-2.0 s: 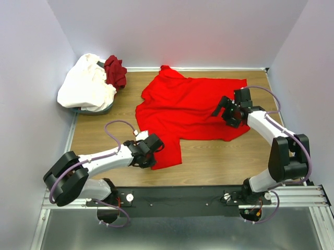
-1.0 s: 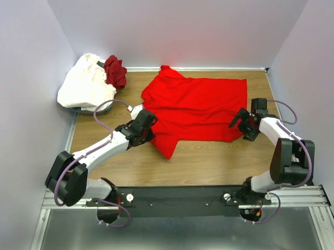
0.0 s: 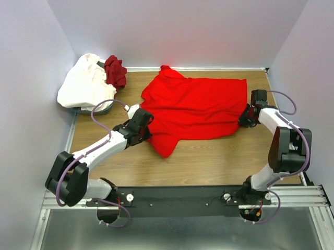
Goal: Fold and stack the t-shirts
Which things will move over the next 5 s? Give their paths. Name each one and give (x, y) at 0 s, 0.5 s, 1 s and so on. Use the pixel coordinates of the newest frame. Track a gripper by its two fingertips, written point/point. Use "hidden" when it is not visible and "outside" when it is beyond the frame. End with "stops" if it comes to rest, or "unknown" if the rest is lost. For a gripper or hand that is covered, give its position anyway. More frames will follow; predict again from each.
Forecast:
robot's right gripper: (239, 124)/(239, 124) (230, 112)/(238, 117) (235, 118)/(244, 124) (234, 132)/(242, 138) (239, 133)/(239, 133) (229, 112)/(229, 112) (216, 108)/(227, 114) (227, 107)/(232, 109) (228, 112)/(232, 114) (229, 114)/(233, 116) (230, 113)/(231, 113)

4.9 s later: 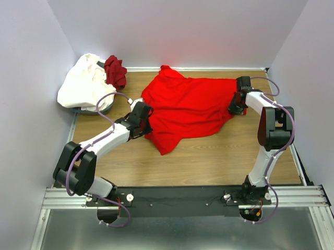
bright red t-shirt: (190, 107) (190, 107) (190, 107) (190, 107) (191, 107) (192, 108) (191, 111) (190, 114) (190, 115) (192, 112) (192, 107)
robot's left gripper: (149, 129)/(149, 129) (149, 129)/(149, 129) (149, 129)/(149, 129) (149, 129)/(149, 129) (148, 129)/(148, 129) (144, 126)/(144, 126) (138, 131)/(138, 131) (134, 138)/(134, 138) (144, 127)/(144, 127) (145, 105)/(145, 105) (146, 93)/(146, 93)
robot's right gripper: (230, 113)/(231, 114) (229, 109)/(233, 111) (229, 110)/(233, 112) (230, 112)/(230, 112) (235, 106)/(235, 106) (244, 120)/(244, 120) (249, 134)/(249, 134) (249, 143)/(249, 143) (243, 143)/(243, 143) (242, 130)/(242, 130) (248, 121)/(248, 121)

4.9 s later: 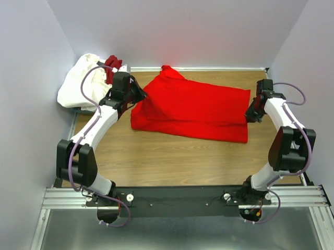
bright red t-shirt: (192, 107) (192, 106) (192, 106) (192, 106) (192, 106) (192, 106) (194, 107) (200, 110) (205, 113) stops
robot's left gripper: (146, 93)/(146, 93) (149, 91)/(149, 91) (144, 86)/(157, 80) (138, 114)/(152, 110) (134, 119)/(147, 114) (135, 121)/(145, 118) (136, 122)/(145, 119) (143, 131)/(152, 128) (153, 125)/(162, 122) (162, 125)/(169, 123) (164, 125)/(170, 124)
robot's right gripper: (247, 121)/(247, 121) (248, 122)/(248, 122) (244, 114)/(256, 121) (239, 131)/(250, 138) (238, 137)/(247, 143) (241, 138)/(246, 142) (244, 138)/(244, 138) (256, 140)/(256, 140) (262, 139)/(265, 142) (260, 128)/(268, 136) (259, 127)/(265, 133)

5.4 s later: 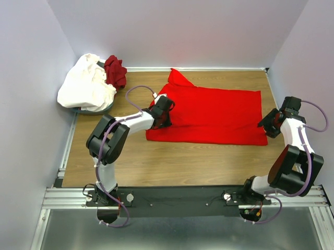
bright red t-shirt: (206, 113) (206, 113) (206, 113) (206, 113) (206, 113) (206, 113) (205, 113) (204, 114) (202, 120) (199, 125) (196, 127)
robot's left gripper: (167, 124)/(169, 124) (175, 113)/(175, 113) (183, 109)/(183, 109) (187, 109)/(187, 109) (179, 108)/(192, 109) (171, 116)/(184, 117) (164, 123)/(177, 123) (161, 127)/(174, 126) (158, 131)/(171, 129) (154, 138)/(167, 136) (165, 116)/(179, 115)
robot's right gripper: (259, 127)/(265, 133) (258, 126)/(265, 133) (258, 127)/(264, 133) (257, 127)/(264, 134) (256, 127)/(263, 134) (253, 126)/(260, 133) (232, 123)/(241, 128) (226, 129)/(234, 135) (222, 134)/(229, 141) (222, 142)/(229, 149) (223, 123)/(231, 129)

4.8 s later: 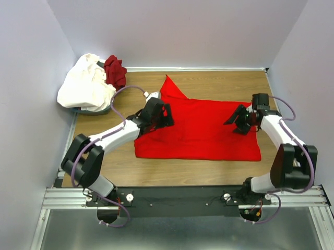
bright red t-shirt: (196, 127) (196, 127) (196, 129) (195, 132) (194, 136) stops
robot's left gripper: (158, 123)/(173, 121) (167, 117)/(181, 116) (164, 123)/(178, 122) (160, 130)/(174, 129) (162, 116)/(177, 114) (159, 96)/(173, 94) (159, 103)/(173, 102) (158, 105)/(172, 104) (161, 101)/(173, 100) (159, 104)/(170, 103) (161, 104)/(168, 103)
robot's right gripper: (225, 124)/(232, 131) (220, 125)/(228, 130) (221, 130)/(229, 135) (222, 136)/(230, 142) (227, 118)/(237, 125) (247, 103)/(256, 109) (246, 109)/(253, 113) (249, 111)/(251, 112) stops

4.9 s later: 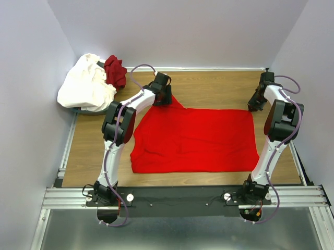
robot's left gripper: (160, 104)/(169, 103) (165, 104)/(165, 104) (168, 100)/(168, 100) (173, 96)/(173, 96) (172, 98)/(173, 98) (172, 101)/(173, 101) (172, 101)/(173, 101) (171, 101)/(173, 101) (171, 101)/(173, 102) (170, 96)/(172, 97) (168, 98)/(170, 98)
robot's right gripper: (250, 111)/(250, 111) (250, 111)/(250, 111) (250, 111)/(250, 111) (249, 111)/(249, 111) (249, 113)/(249, 113) (248, 114)/(248, 114) (248, 115)/(248, 115) (248, 116)/(248, 116) stops

